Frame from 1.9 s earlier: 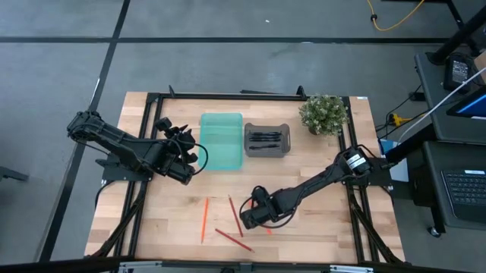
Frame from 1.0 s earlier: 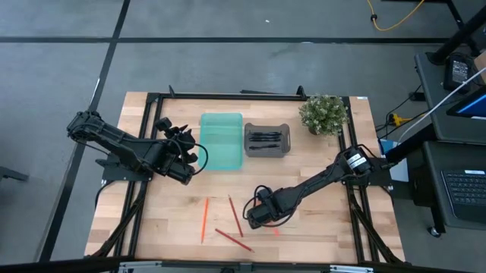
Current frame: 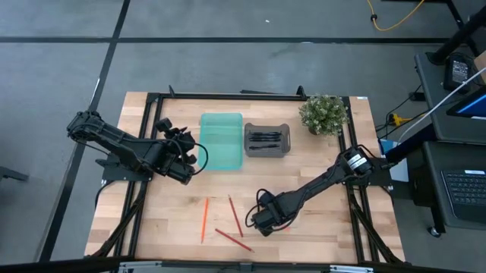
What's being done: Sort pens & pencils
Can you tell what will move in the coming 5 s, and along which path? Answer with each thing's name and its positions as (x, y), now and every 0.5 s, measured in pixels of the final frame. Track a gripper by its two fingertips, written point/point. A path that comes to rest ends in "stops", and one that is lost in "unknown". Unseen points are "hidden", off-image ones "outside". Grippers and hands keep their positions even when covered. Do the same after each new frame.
orange pencil: (273, 217) (275, 216) (276, 215) (277, 213) hidden hidden hidden hidden hidden (225, 134) (223, 133)
robot's left gripper: (187, 128)/(190, 132) (188, 130)/(190, 133) (187, 134)/(190, 138) (188, 136)/(190, 139) (188, 136)/(190, 140) (180, 131)/(183, 135) (179, 125)/(181, 128) (174, 114)/(176, 117) (161, 103)/(164, 106) (157, 100)/(161, 103) (158, 99)/(161, 102)
robot's right gripper: (276, 214)/(280, 211) (276, 213)/(279, 210) (277, 211)/(278, 209) (276, 208)/(277, 207) (274, 196)/(275, 195) (269, 196)/(269, 195) (259, 196)/(259, 195) (250, 180)/(251, 179) (237, 151)/(237, 150) (227, 141)/(227, 140) (219, 137)/(219, 136)

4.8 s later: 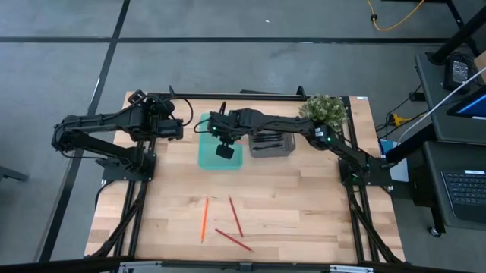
robot's left gripper: (158, 99)/(161, 103) (158, 99)/(161, 102) (158, 99)/(161, 102) (158, 99)/(161, 102) (158, 99)/(161, 102) (158, 99)/(161, 102) (164, 110)/(167, 114) (173, 118)/(176, 121) stops
robot's right gripper: (224, 137)/(225, 136) (218, 136)/(218, 135) (215, 137)/(215, 136) (218, 139)/(218, 138) (219, 139)/(220, 138) (217, 141)/(219, 136) (235, 182)/(237, 175) (234, 209)/(236, 202) (228, 209)/(232, 204) (232, 214)/(237, 210) (233, 215)/(238, 211)

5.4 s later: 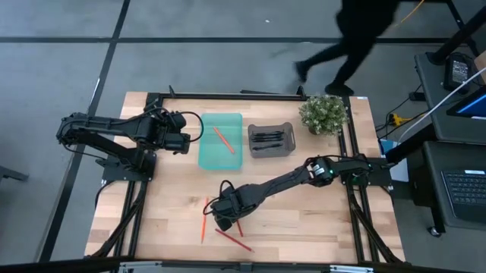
dark red pencil: (235, 216) (237, 215) (239, 215) (241, 212) (246, 205) (252, 189) (251, 191) (251, 192) (250, 192) (249, 189) (247, 186)
robot's right gripper: (235, 217)/(240, 213) (237, 214)/(240, 212) (239, 210)/(242, 208) (241, 207)/(244, 205) (246, 200)/(247, 199) (250, 189)/(251, 188) (249, 191)/(249, 190) (249, 191)/(249, 191) (248, 191)/(248, 191) (247, 183)/(247, 183) (239, 179)/(239, 179)

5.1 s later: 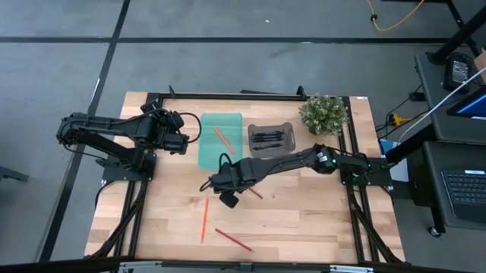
dark red pencil: (247, 186) (247, 186) (247, 186) (246, 186) (245, 187) (243, 188) (241, 191) (238, 197) (235, 204) stops
robot's right gripper: (237, 183)/(237, 182) (246, 190)/(249, 185) (246, 192)/(250, 186) (244, 192)/(249, 187) (246, 192)/(247, 190) (247, 192)/(247, 191) (243, 192)/(243, 192) (244, 194)/(244, 194) (238, 197)/(239, 195) (236, 209)/(240, 203) (235, 211)/(239, 206)

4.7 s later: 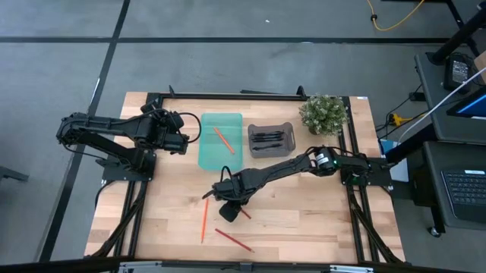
dark red pencil: (235, 204) (235, 204) (235, 204) (242, 201) (248, 199) (251, 198) (251, 197) (251, 197) (248, 191) stops
robot's right gripper: (235, 211)/(239, 206) (237, 210)/(241, 206) (240, 209)/(245, 204) (248, 207)/(252, 204) (255, 200)/(258, 196) (254, 200)/(257, 197) (255, 199)/(256, 198) (255, 198)/(255, 198) (252, 195)/(252, 194) stops

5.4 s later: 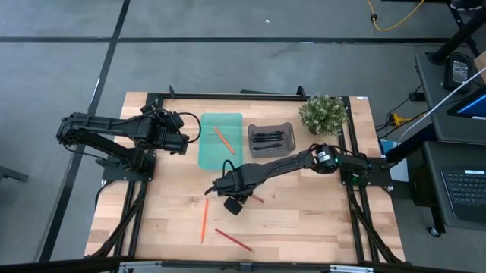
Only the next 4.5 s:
dark red pencil: (247, 191) (247, 191) (246, 192) (245, 193) (246, 194) (246, 194) (241, 186) (231, 161) (223, 142) (221, 140)
robot's right gripper: (241, 197)/(244, 193) (245, 198)/(249, 192) (248, 197)/(248, 196) (247, 196)/(247, 196) (247, 196)/(247, 196) (247, 196)/(247, 196) (243, 189)/(243, 189) (234, 163)/(234, 163) (221, 138)/(221, 138) (220, 139)/(220, 139)

